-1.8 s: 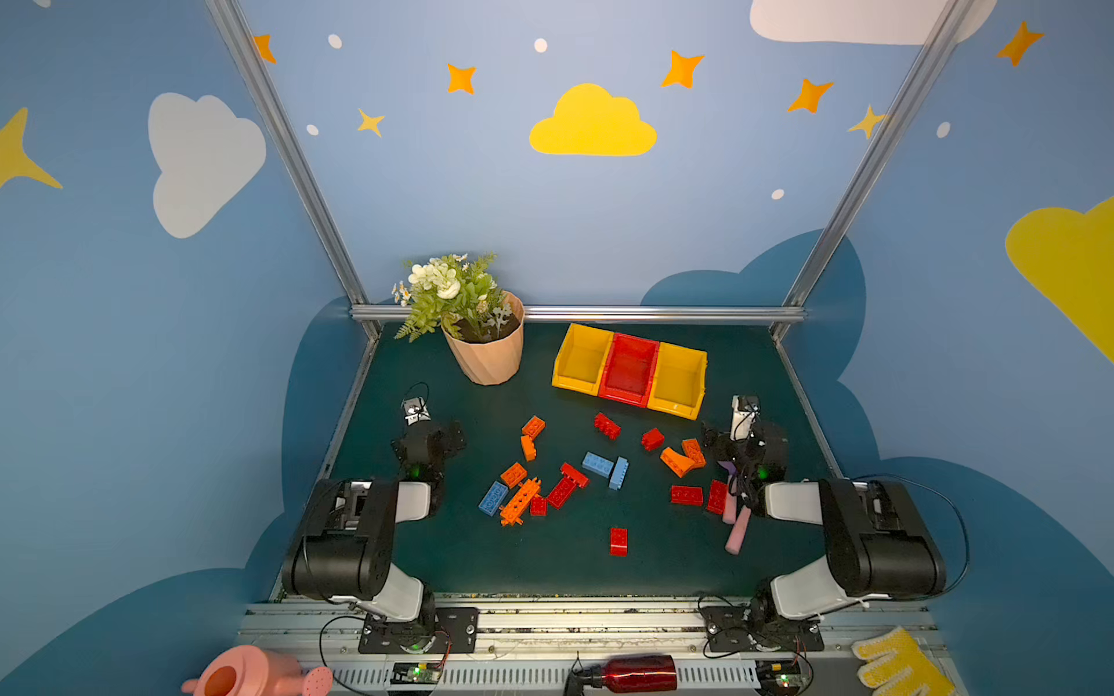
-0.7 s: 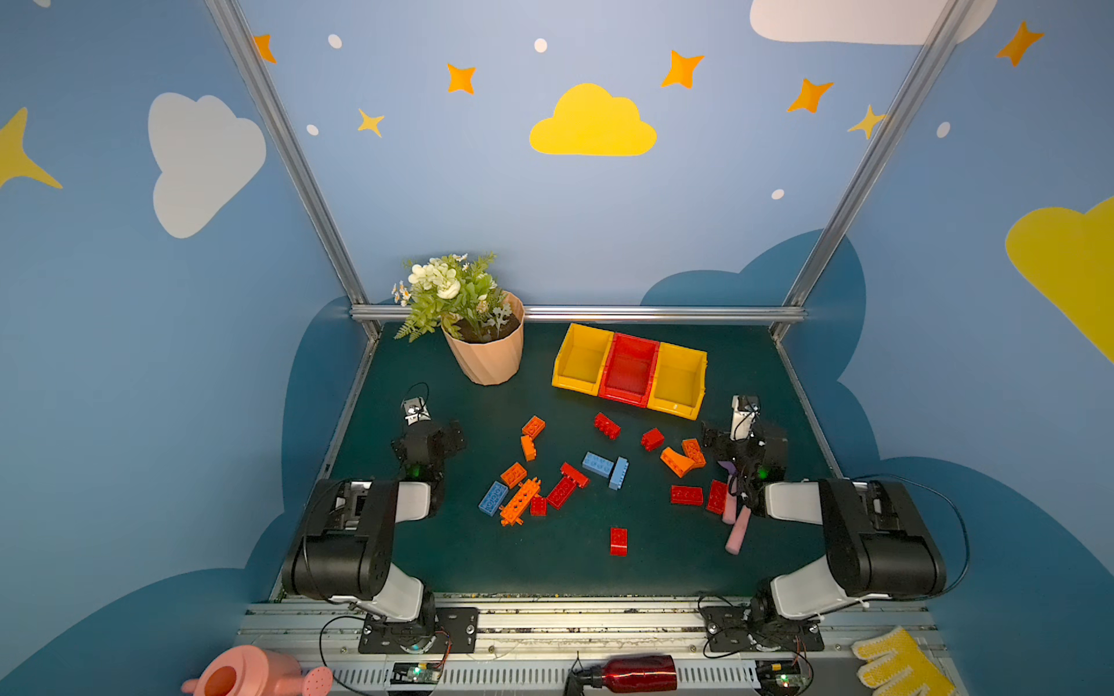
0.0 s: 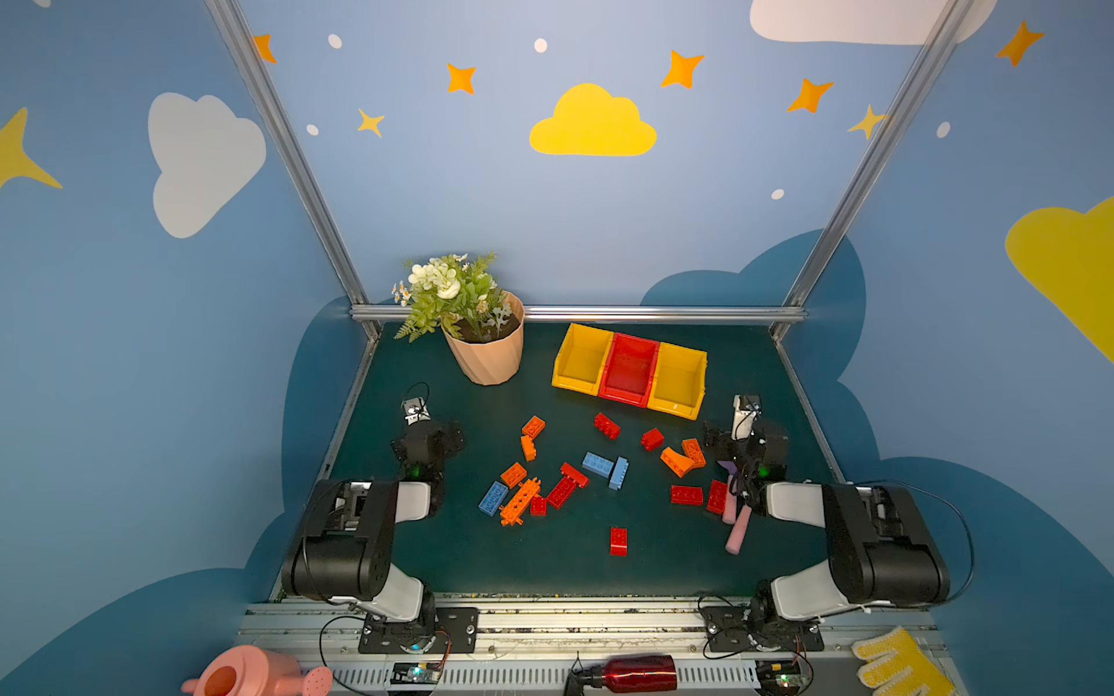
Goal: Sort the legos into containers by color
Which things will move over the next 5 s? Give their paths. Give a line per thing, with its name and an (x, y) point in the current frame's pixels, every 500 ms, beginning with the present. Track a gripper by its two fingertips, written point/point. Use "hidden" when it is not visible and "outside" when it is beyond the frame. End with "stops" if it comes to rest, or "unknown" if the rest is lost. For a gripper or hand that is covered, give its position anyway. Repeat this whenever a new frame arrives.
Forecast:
left gripper: (395, 442)/(458, 428) (438, 442)/(486, 433) (481, 442)/(514, 437) (507, 442)/(532, 440) stops
right gripper: (705, 435)/(776, 442) (704, 459)/(759, 472) (702, 483)/(741, 502) (700, 502)/(730, 524) (697, 505)/(730, 527) (696, 499)/(731, 521) (697, 492)/(731, 511) (699, 486)/(731, 503) (702, 481)/(731, 499) stops

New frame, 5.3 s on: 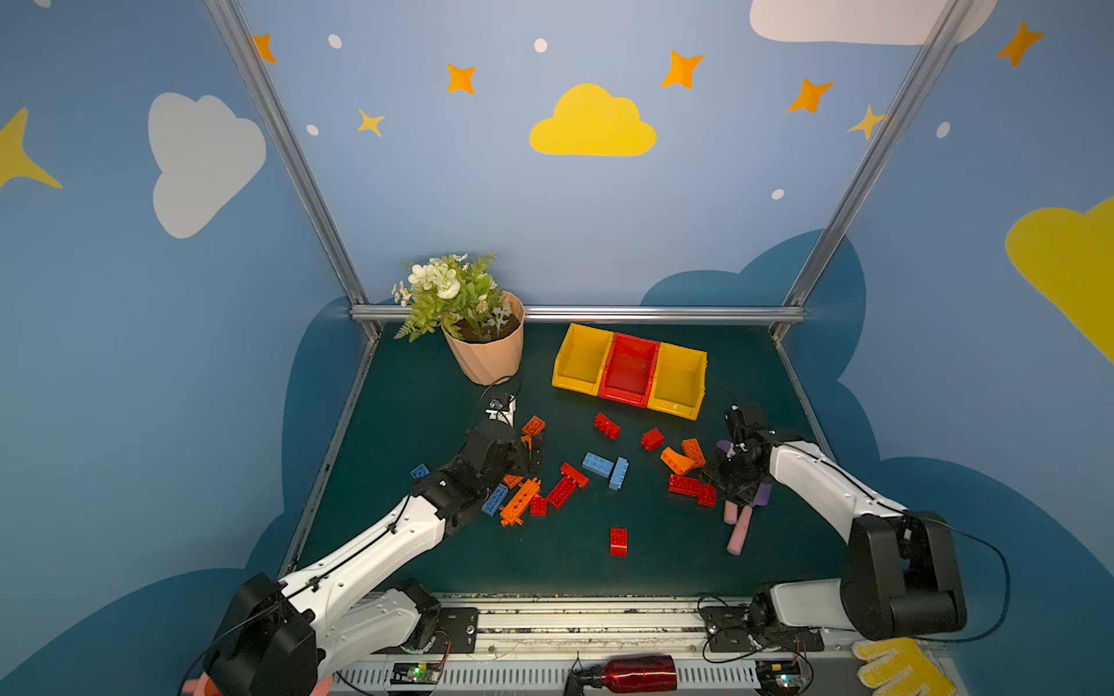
red lego brick: (708, 492) (708, 492) (708, 492) (706, 495) (707, 487) (702, 422) (684, 382) (675, 378) hidden hidden hidden
left gripper: (517, 440)/(540, 442) (513, 437)/(536, 437) (513, 437)/(536, 437) (513, 440)/(535, 441) (520, 440)/(540, 445) (556, 426)/(559, 450) (577, 411)/(573, 438) (576, 416)/(572, 444) (579, 429)/(573, 458) (573, 436)/(568, 465) (570, 438)/(565, 468)
right gripper: (707, 475)/(731, 491) (701, 469)/(727, 484) (700, 472)/(724, 485) (697, 478)/(720, 490) (700, 475)/(719, 484) (695, 410)/(714, 419) (678, 369)/(704, 380) (666, 379)/(703, 393) (652, 417)/(693, 428) (641, 425)/(680, 431) (638, 435)/(669, 437)

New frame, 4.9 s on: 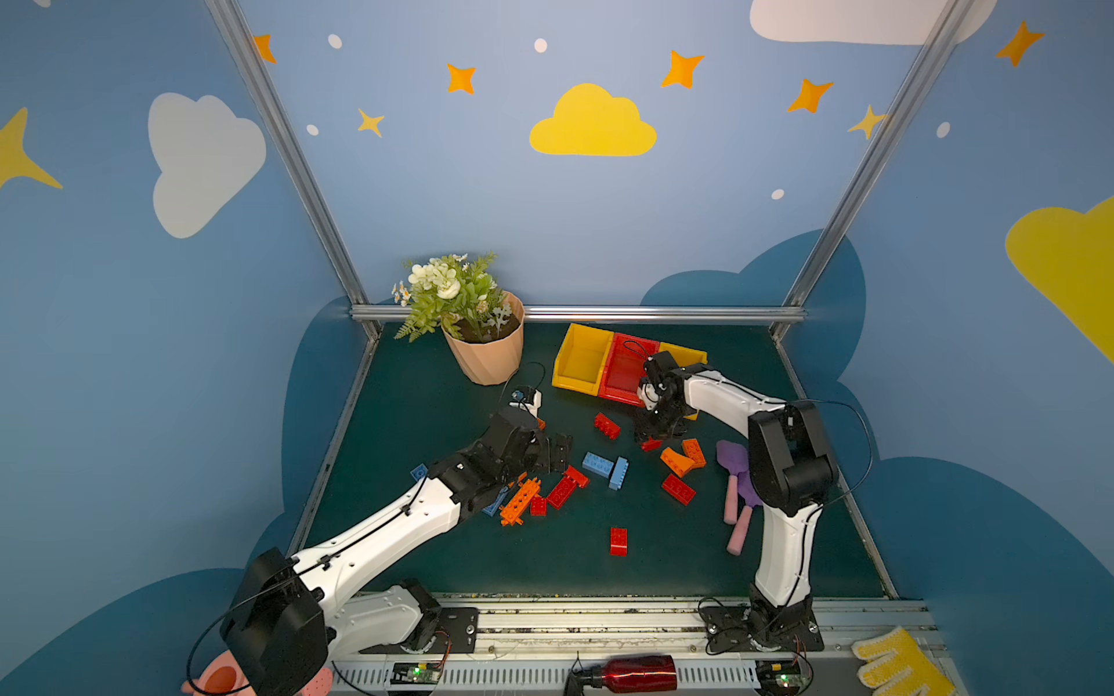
small red lego brick: (651, 442) (653, 442) (682, 388) (676, 391) stops
left gripper: (569, 438)/(564, 468) (573, 437)/(567, 468) (600, 414)/(592, 442) (610, 408)/(601, 435) (620, 412)/(610, 441) (625, 428)/(613, 459) (605, 435)/(596, 465) (583, 440)/(578, 472) (580, 442)/(574, 473) stops
right gripper: (637, 435)/(670, 437) (642, 437)/(665, 438) (674, 380)/(694, 386) (669, 356)/(701, 369) (670, 387)/(708, 398) (676, 418)/(717, 430) (670, 436)/(710, 447) (661, 466)/(700, 475) (661, 477)/(696, 482) (651, 487)/(688, 487) (655, 487)/(680, 489)

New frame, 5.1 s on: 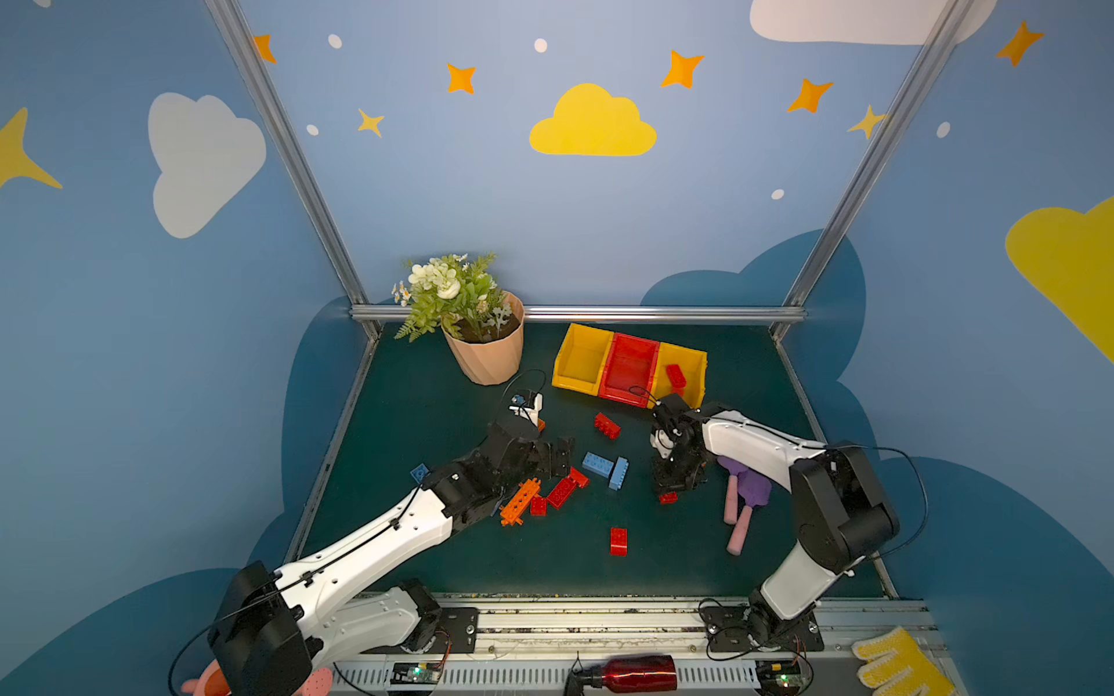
red lego brick: (667, 491) (675, 395) (673, 390) (670, 384) hidden (667, 383) stops
red lego brick: (618, 541) (618, 541) (618, 541) (618, 541) (618, 541) (618, 541) (617, 543) (613, 544) (639, 485) (668, 416) (680, 381)
left gripper: (571, 442)/(567, 473) (588, 430)/(583, 461) (586, 437)/(580, 469) (584, 445)/(578, 477) (569, 469)/(562, 504) (535, 491)/(530, 532) (516, 506)/(512, 544) (508, 514)/(506, 549) (532, 486)/(530, 521) (565, 446)/(562, 480) (594, 391)/(591, 421)
right gripper: (656, 487)/(679, 489) (667, 391)/(689, 397) (665, 396)/(693, 403) (663, 401)/(697, 410) (645, 448)/(687, 458) (618, 518)/(664, 532) (599, 538)/(637, 549) (597, 539)/(628, 547) (627, 478)/(653, 485) (662, 405)/(684, 414) (672, 369)/(695, 378)

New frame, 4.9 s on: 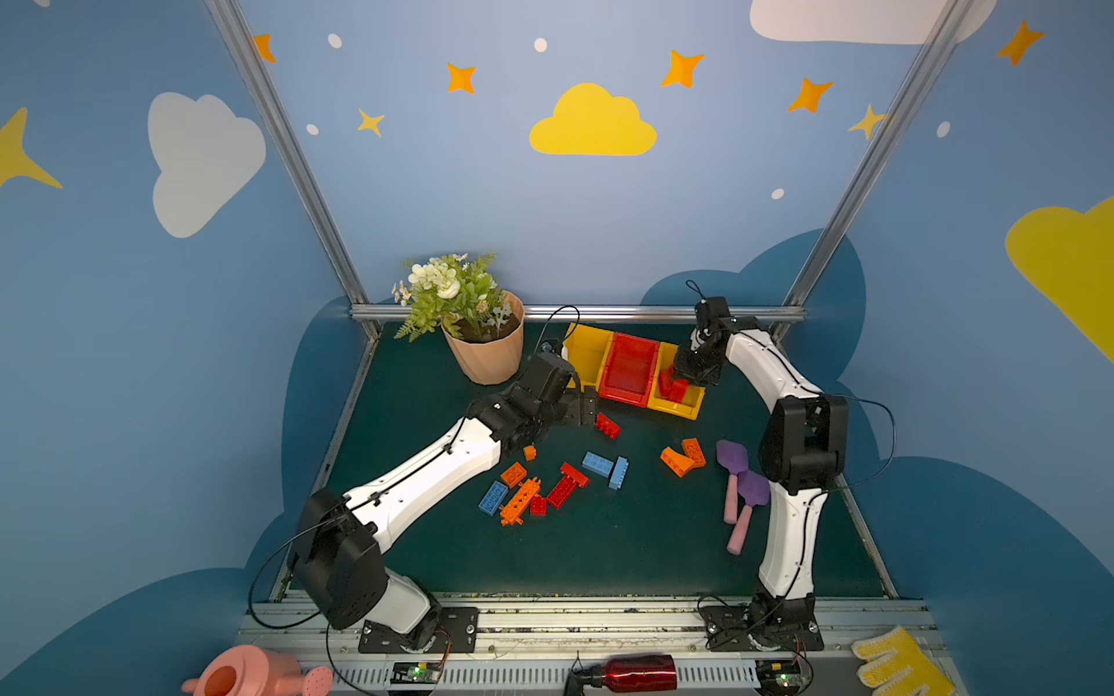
red lego brick: (606, 425) (606, 425) (606, 425) (606, 425) (616, 419) (657, 385) (678, 374) (682, 384) hidden (682, 386) (682, 386)
left gripper: (597, 395)/(594, 425) (574, 369)/(573, 398) (556, 390)/(556, 419) (535, 405)/(538, 435) (535, 404)/(538, 434) (554, 388)/(555, 418) (564, 378)/(563, 409) (557, 389)/(557, 419) (527, 425)/(534, 456) (508, 441)/(518, 471) (510, 435)/(520, 465)
right gripper: (674, 371)/(694, 379) (665, 357)/(700, 371) (630, 383)/(666, 391) (604, 410)/(637, 410) (605, 416)/(629, 413) (646, 379)/(669, 380) (667, 366)/(690, 370) (668, 367)/(700, 378) (590, 423)/(628, 419) (566, 456)/(598, 450) (568, 463)/(593, 457)

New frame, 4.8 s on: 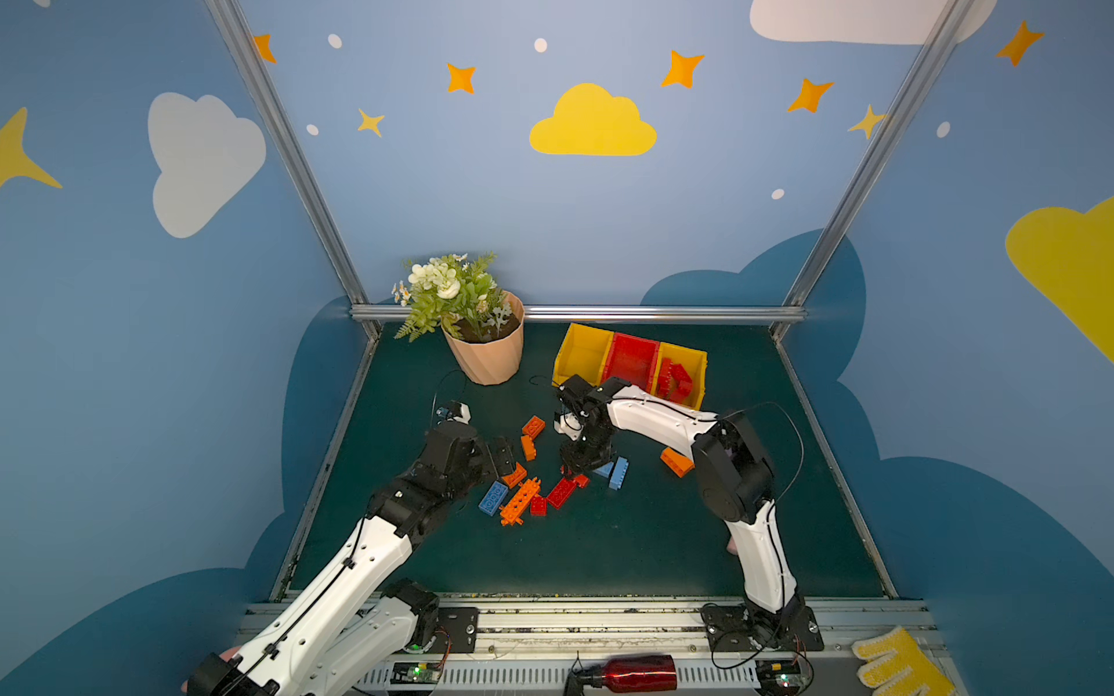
red lego brick: (574, 473) (582, 456) (601, 433) (675, 379) (679, 375) (668, 372) stops
left gripper: (505, 442)/(515, 472) (516, 426)/(525, 457) (530, 407)/(536, 438) (560, 373)/(558, 403) (564, 370)/(562, 400) (554, 386)/(554, 416) (514, 429)/(522, 459) (479, 467)/(493, 498) (465, 485)/(480, 517) (471, 485)/(486, 516) (477, 476)/(491, 508)
right gripper: (564, 472)/(590, 465) (572, 454)/(597, 449) (592, 429)/(614, 427) (666, 372)/(689, 376) (672, 368)/(697, 374) (665, 373)/(700, 382) (611, 430)/(651, 432) (563, 478)/(606, 473) (541, 491)/(580, 482) (542, 493)/(575, 485) (552, 489)/(580, 482)

